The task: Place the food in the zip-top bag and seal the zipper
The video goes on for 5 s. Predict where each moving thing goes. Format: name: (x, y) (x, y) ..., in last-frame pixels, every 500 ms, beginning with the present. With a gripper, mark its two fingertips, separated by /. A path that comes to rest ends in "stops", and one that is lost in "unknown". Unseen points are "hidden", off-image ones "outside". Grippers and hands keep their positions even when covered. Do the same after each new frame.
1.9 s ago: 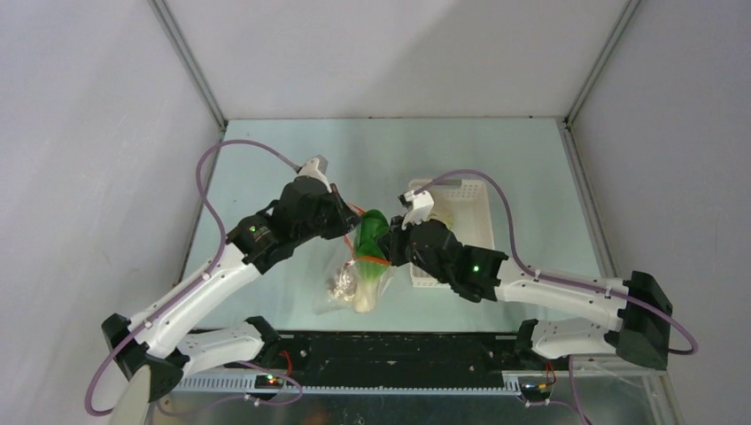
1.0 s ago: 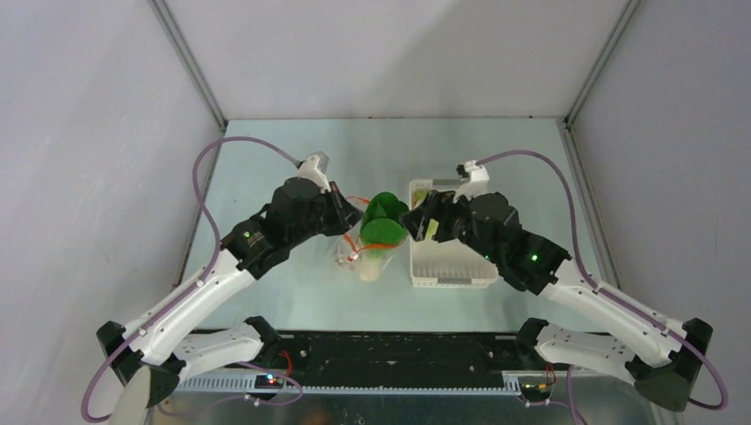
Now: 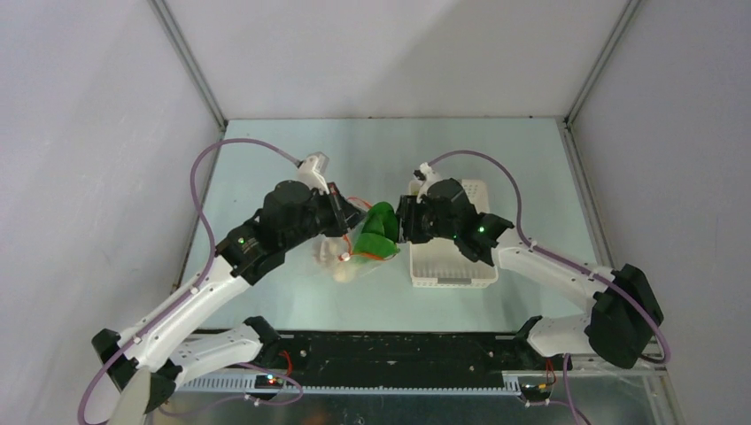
clear zip-top bag with orange zipper: (354, 243) (366, 237) (376, 236) (384, 237) (385, 234) (382, 232) (377, 234) (372, 237) stops
green bok choy: (368, 238) (379, 227) (388, 221) (393, 219) (393, 217) (388, 215) (380, 215) (373, 215) (370, 215) stops
whitish mushroom: (331, 251) (355, 246) (372, 246) (381, 248) (378, 249) (374, 251) (369, 254) (365, 258) stops
robot's left gripper: (366, 213)/(366, 213) (360, 214)/(360, 214) (353, 227)/(357, 226) (358, 211)/(378, 213) (386, 211)/(386, 211) (371, 211)/(371, 211) (358, 216)/(358, 216) stops
robot's right gripper: (382, 233)/(395, 232) (387, 232)/(387, 232) (412, 213)/(412, 213) (409, 218)/(409, 218) (408, 216)/(408, 216) (390, 196)/(390, 196) (377, 199)/(396, 197) (399, 196)/(424, 187) (366, 213)/(391, 196) (362, 203)/(379, 194) (375, 195)/(375, 195)

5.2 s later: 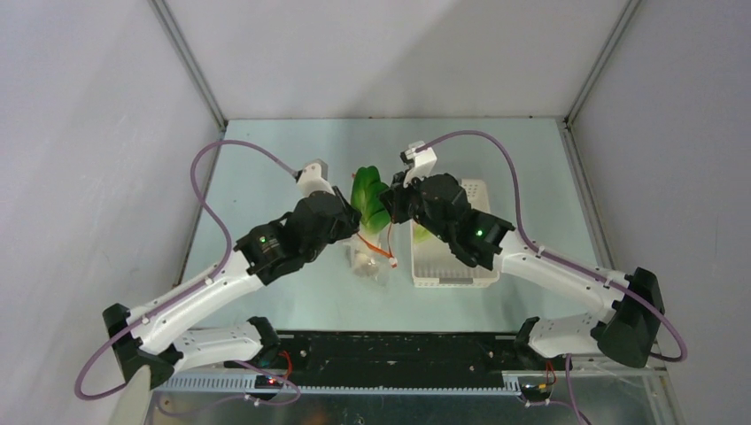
clear zip-top bag with orange zipper: (370, 235) (372, 235) (372, 236) (371, 244) (369, 255) (371, 256) (371, 255) (370, 257) (368, 256) (362, 247) (354, 243)
green bok choy: (368, 211) (372, 211) (376, 211) (374, 227) (370, 250) (373, 251) (373, 249) (374, 253) (373, 255) (366, 243) (358, 239)
whitish mushroom: (364, 262) (365, 263) (363, 263) (358, 266) (351, 271) (353, 269) (353, 269) (353, 271) (351, 271) (343, 264) (331, 256)
robot's right gripper: (380, 194)/(380, 194) (383, 195)/(383, 195) (385, 193)/(385, 193) (377, 213)/(377, 213) (373, 229)/(373, 229) (366, 221)/(384, 220) (371, 209)/(394, 202) (367, 229)/(381, 225) (365, 228)/(382, 225) (394, 200)/(421, 193) (437, 187)/(465, 192)

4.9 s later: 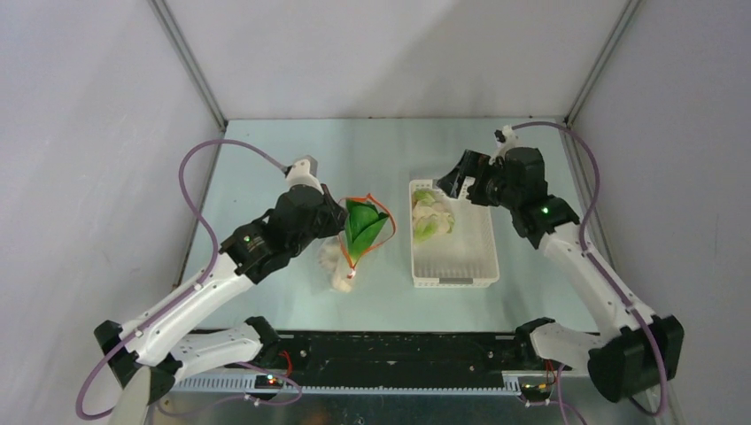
clear zip-top bag with orange zipper: (354, 243) (353, 242) (351, 242) (350, 242) (351, 242) (352, 242) (353, 242) (351, 244) (344, 249) (333, 247) (335, 243)
green bok choy: (358, 239) (357, 239) (356, 239) (356, 239) (357, 239) (358, 239) (359, 240) (357, 242) (350, 248) (335, 249) (334, 242)
white cauliflower with green leaves: (433, 216) (433, 216) (433, 216) (430, 211) (435, 202) (446, 194) (417, 201) (371, 218) (365, 226) (357, 243) (356, 238)
whitish mushroom: (331, 256) (330, 256) (329, 256) (329, 256) (330, 256) (331, 256) (330, 256) (329, 256) (324, 257) (313, 248) hidden
robot's right gripper: (438, 183)/(466, 188) (427, 208)/(456, 204) (421, 220)/(441, 199) (418, 223)/(433, 199) (431, 208)/(432, 206) (459, 190)/(460, 189) (419, 193)/(420, 192) (377, 213)/(378, 212) (371, 227)/(373, 226) (357, 247)/(358, 245) (360, 224)/(361, 224)

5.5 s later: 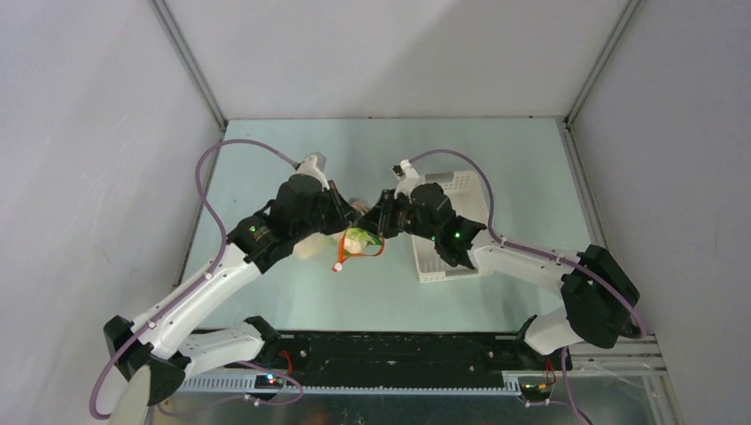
clear zip-top bag with orange zipper: (337, 238) (322, 258) (340, 251) (339, 244) (338, 237) (341, 234) (349, 238) (354, 238) (356, 233) stops
green bok choy: (333, 236) (323, 260) (342, 253) (342, 245) (341, 237) (344, 233) (353, 234) (359, 232) stops
white cauliflower with green leaves: (356, 235) (340, 252) (349, 250) (347, 248) (345, 246) (346, 244) (352, 245) (354, 243) (353, 238) stops
whitish mushroom: hidden (296, 258) (321, 254) hidden hidden hidden hidden hidden hidden (332, 239) (332, 239)
robot's left gripper: (361, 214)/(361, 214) (358, 220)/(358, 220) (355, 222)/(355, 222) (354, 220)/(354, 220) (357, 220)/(357, 220) (363, 220)/(363, 220) (356, 216)/(356, 216) (352, 213)/(352, 213) (348, 204)/(348, 204) stops
robot's right gripper: (355, 222)/(356, 222) (342, 250)/(343, 249) (347, 256)/(357, 241) (362, 241)/(376, 227) (354, 260)/(360, 253) (342, 252)/(351, 245) (343, 251)/(359, 240) (396, 230)/(418, 213) (441, 221)/(470, 225) (423, 185)/(447, 192) (415, 186)/(432, 190)

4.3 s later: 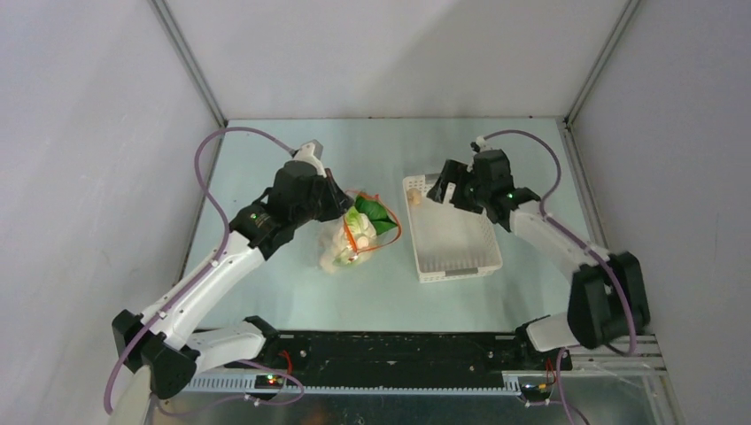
clear zip-top bag with orange zipper: (358, 232) (358, 232) (358, 232) (358, 232) (358, 232) (358, 232) (357, 234) (354, 238) (350, 243) (349, 244) (353, 237)
green bok choy: (361, 227) (361, 227) (361, 227) (361, 227) (361, 227) (361, 227) (360, 229) (357, 235) (354, 241) (353, 243) (356, 233)
small beige garlic bulb: (414, 196) (414, 196) (414, 196) (414, 197) (402, 201) (384, 206) (375, 211) (376, 217) (377, 223) (383, 232) (380, 231)
robot's right gripper: (429, 194)/(455, 201) (417, 182)/(435, 188) (411, 191)/(425, 195) (410, 194)/(417, 196) (414, 187)/(423, 189) (394, 192)/(403, 189) (367, 214)/(374, 205) (362, 212)/(370, 204) (366, 224)/(374, 216) (381, 233)/(390, 226) (377, 233)/(386, 226)

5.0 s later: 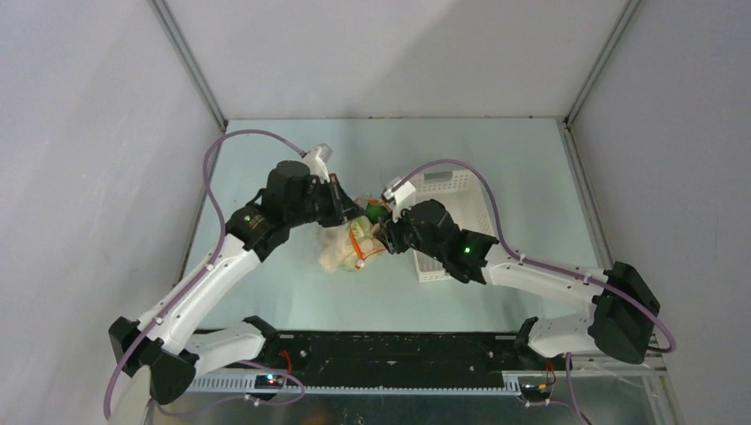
clear zip-top bag with orange zipper: (353, 236) (358, 241) (362, 244) (367, 245) (370, 244) (371, 245) (372, 245) (371, 241) (372, 241) (379, 237) (384, 235)
green bok choy: (357, 232) (359, 238) (365, 242) (369, 242) (373, 241) (374, 241) (374, 242) (380, 238) (384, 237) (391, 233) (394, 231)
white cauliflower with green leaves: (359, 243) (368, 247) (374, 248) (375, 249) (375, 250) (374, 251) (374, 252) (367, 252) (364, 252) (370, 245) (375, 243)
small beige garlic bulb: (380, 231) hidden hidden (386, 218) (386, 218) (388, 221) (388, 223) (382, 222) (374, 220) (383, 215) (387, 214)
whitish mushroom: (329, 237) (334, 243) (339, 250) (344, 251) (346, 251) (346, 251) (346, 251) hidden hidden hidden hidden
robot's left gripper: (364, 211)/(364, 211) (372, 215)/(372, 215) (372, 216)/(372, 216) (368, 215)/(368, 215) (366, 214)/(366, 214) (367, 218)/(367, 218) (368, 220)/(368, 220) (370, 220)/(373, 220) (345, 220)/(370, 221) (330, 241)/(353, 246) (349, 245)/(369, 251)
robot's right gripper: (376, 232)/(385, 225) (367, 205)/(377, 202) (363, 203)/(381, 199) (363, 208)/(392, 200) (381, 208)/(411, 194) (405, 230)/(428, 219) (409, 229)/(411, 229) (396, 227)/(396, 227) (394, 223)/(394, 223) (410, 213)/(410, 213) (411, 212)/(411, 212)

